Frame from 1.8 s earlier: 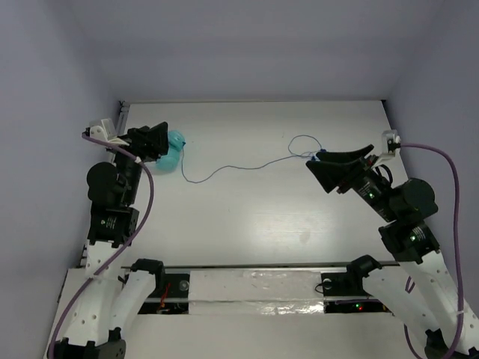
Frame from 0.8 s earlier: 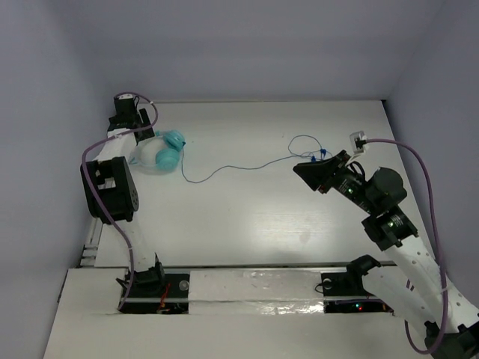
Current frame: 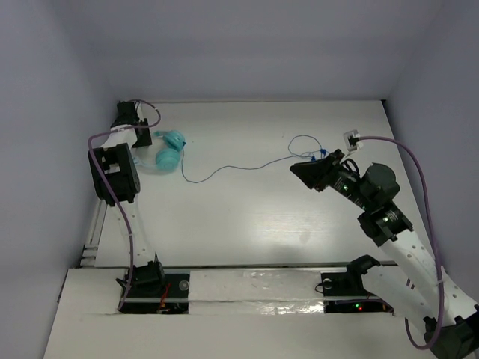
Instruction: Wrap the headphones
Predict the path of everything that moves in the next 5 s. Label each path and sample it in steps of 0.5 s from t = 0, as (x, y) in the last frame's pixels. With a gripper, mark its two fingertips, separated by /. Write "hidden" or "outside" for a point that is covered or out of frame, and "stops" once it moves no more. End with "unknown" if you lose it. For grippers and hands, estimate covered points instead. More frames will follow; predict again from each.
teal cat-ear headphones: (161, 152) (164, 145) (166, 141) (166, 141) (166, 141) (186, 132) (206, 115) (208, 107) (210, 97) (209, 83) (207, 73)
thin blue audio cable: (263, 159) (263, 155) (262, 153) (262, 153) (262, 153) (267, 153) (278, 150) (284, 146) (284, 142) (284, 137) (284, 133)
robot's left gripper: (139, 147)/(148, 146) (142, 150)/(151, 148) (143, 157)/(153, 154) (142, 155)/(150, 153) (143, 152)/(147, 151) (157, 140)/(160, 139) (172, 105)/(176, 104) (180, 106)/(184, 106) (184, 95)/(187, 95) (181, 79)/(185, 79) (177, 69)/(181, 69)
robot's right gripper: (290, 167)/(293, 165) (290, 167)/(293, 165) (291, 167)/(294, 165) (291, 168)/(293, 166) (289, 167)/(291, 166) (283, 167)/(283, 167) (279, 163)/(286, 159) (258, 174)/(267, 165) (257, 171)/(267, 165) (267, 159)/(272, 157) (275, 160)/(276, 159)

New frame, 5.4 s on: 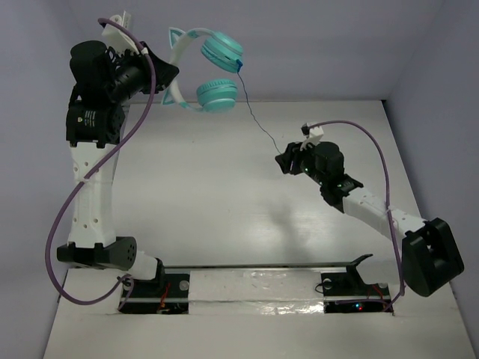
teal cat-ear headphones: (205, 71) (205, 70) (204, 68) (204, 65) (204, 66) (204, 84) (208, 101) (221, 117) (236, 140) (242, 157) (253, 176)
thin blue audio cable: (284, 133) (284, 132) (284, 132) (284, 132) (278, 139) (266, 147) (254, 154) (245, 165) (245, 183) (246, 191) (256, 198)
robot's left gripper: (174, 68)/(178, 67) (176, 67)/(179, 67) (171, 63)/(175, 63) (172, 61)/(176, 61) (171, 61)/(175, 61) (185, 89)/(188, 87) (181, 105)/(183, 103) (199, 128)/(202, 126) (216, 154)/(219, 153) (216, 156)/(219, 156) (228, 169)/(231, 170)
robot's right gripper: (276, 156)/(285, 154) (271, 159)/(282, 156) (275, 154)/(284, 152) (276, 156)/(290, 153) (270, 151)/(271, 151) (253, 166)/(253, 166) (260, 173)/(260, 173) (231, 189)/(231, 189) (236, 174)/(236, 174) (257, 166)/(257, 166) (282, 167)/(282, 167)

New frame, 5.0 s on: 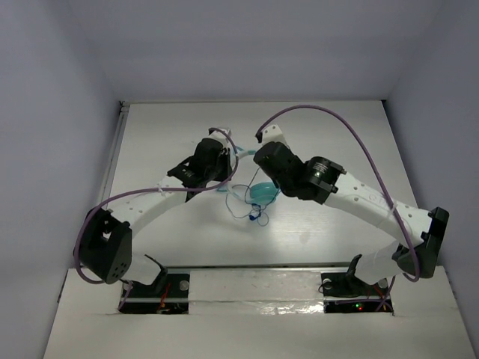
teal cat-ear headphones: (253, 176) (255, 185) (259, 194) (259, 191) (252, 168) (247, 146) (240, 116) (230, 91) (223, 81) (211, 89) (207, 100)
thin blue audio cable: (256, 198) (261, 202) (260, 202) (264, 199) (262, 191) (255, 181) (252, 153) (245, 131) (239, 123) (228, 129) (225, 141)
robot's left gripper: (228, 169)/(231, 170) (227, 170)/(230, 171) (236, 180)/(239, 181) (239, 174)/(242, 175) (228, 151)/(231, 152) (227, 135)/(229, 136) (214, 99)/(217, 100) (205, 82)/(208, 82) (197, 76)/(199, 76) (182, 94)/(185, 92) (169, 110)/(173, 108)
robot's right gripper: (282, 167)/(282, 167) (292, 170)/(292, 170) (299, 156)/(299, 156) (291, 159)/(292, 159) (279, 158)/(285, 156) (261, 159)/(272, 155) (252, 172)/(262, 167) (245, 182)/(253, 178) (246, 182)/(246, 182) (234, 199)/(234, 199) (233, 214)/(233, 214)

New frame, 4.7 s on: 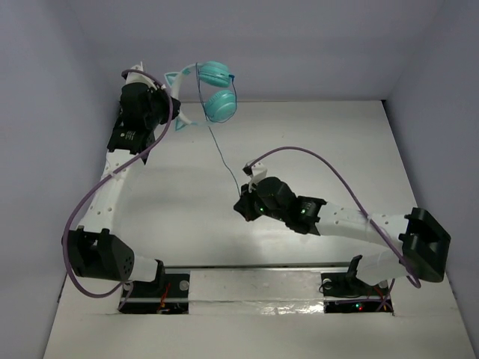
teal cat-ear headphones: (205, 96) (208, 103) (234, 134) (240, 161) (242, 189) (247, 200) (247, 186) (246, 144) (247, 117) stops
thin blue audio cable: (223, 135) (226, 145) (249, 165) (255, 184) (258, 200) (262, 207) (260, 197) (254, 160) (253, 134) (256, 130) (253, 132)
robot's left gripper: (176, 103)/(179, 101) (175, 112)/(179, 110) (205, 131)/(208, 130) (220, 149)/(224, 150) (214, 176)/(217, 177) (224, 185)/(227, 186) (221, 164)/(223, 166) (219, 125)/(222, 127) (221, 96)/(224, 98) (225, 99)/(228, 100) (224, 99)/(227, 101)
robot's right gripper: (234, 206)/(234, 206) (233, 207)/(233, 207) (243, 186)/(243, 186) (246, 177)/(246, 177) (264, 163)/(264, 163) (279, 167)/(281, 166) (284, 163)/(288, 162) (271, 167)/(271, 167) (262, 175)/(276, 171) (262, 174)/(268, 172) (264, 169)/(267, 168)

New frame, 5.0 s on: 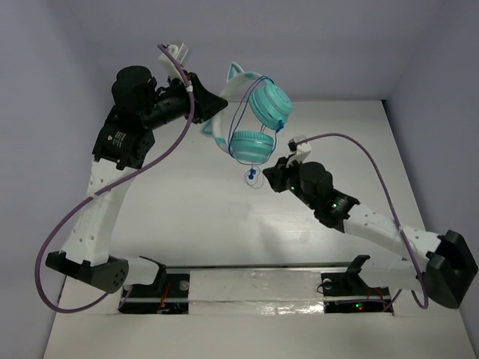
teal cat-ear headphones: (249, 114) (246, 112) (244, 114) (244, 115) (243, 98) (235, 101) (227, 122) (242, 168) (246, 183) (251, 195) (256, 203)
thin blue audio cable: (253, 132) (253, 131) (248, 134) (247, 133) (250, 119) (244, 124) (236, 138) (251, 172) (254, 184) (260, 193) (267, 197)
robot's left gripper: (224, 99)/(227, 101) (221, 95)/(224, 97) (220, 98)/(223, 99) (219, 98)/(222, 99) (213, 86)/(216, 87) (204, 105)/(208, 104) (198, 127)/(201, 126) (214, 167)/(217, 167) (221, 178)/(225, 178) (224, 187)/(228, 187) (231, 194)/(234, 195)
robot's right gripper: (264, 169)/(265, 169) (261, 178)/(274, 171) (248, 185)/(261, 178) (247, 179)/(251, 176) (249, 186)/(251, 185) (241, 215)/(243, 214) (234, 210)/(236, 208) (239, 189)/(242, 187) (240, 170)/(243, 169) (256, 150)/(259, 149) (276, 134)/(279, 134)

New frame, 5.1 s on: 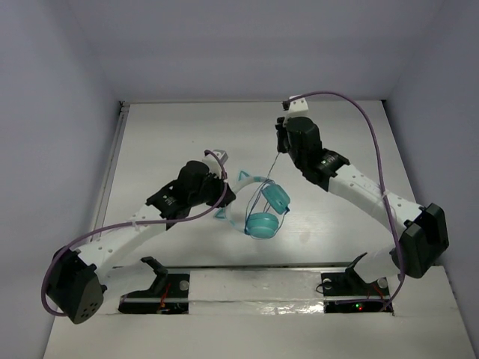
teal cat-ear headphones: (257, 206) (246, 189) (242, 167) (239, 151) (236, 146) (237, 151) (236, 152) (236, 152) (237, 145) (238, 138) (239, 133)
thin blue audio cable: (268, 198) (259, 187) (251, 170) (249, 152) (244, 151) (248, 154) (246, 157) (246, 158) (246, 153) (246, 148) (246, 143)
robot's left gripper: (232, 195)/(235, 196) (224, 179)/(227, 180) (220, 157)/(222, 158) (215, 142)/(218, 143) (210, 137)/(213, 138) (213, 141)/(216, 142) (213, 142)/(216, 142) (213, 142)/(216, 142) (212, 132)/(215, 133) (219, 130)/(222, 130) (214, 132)/(217, 132)
robot's right gripper: (280, 132)/(283, 132) (290, 143)/(292, 142) (278, 146)/(292, 149) (279, 155)/(280, 154) (267, 163)/(279, 155) (246, 166)/(254, 152) (246, 159)/(256, 145) (238, 168)/(242, 156) (238, 168)/(240, 163) (239, 161)/(241, 159) (236, 182)/(237, 181)

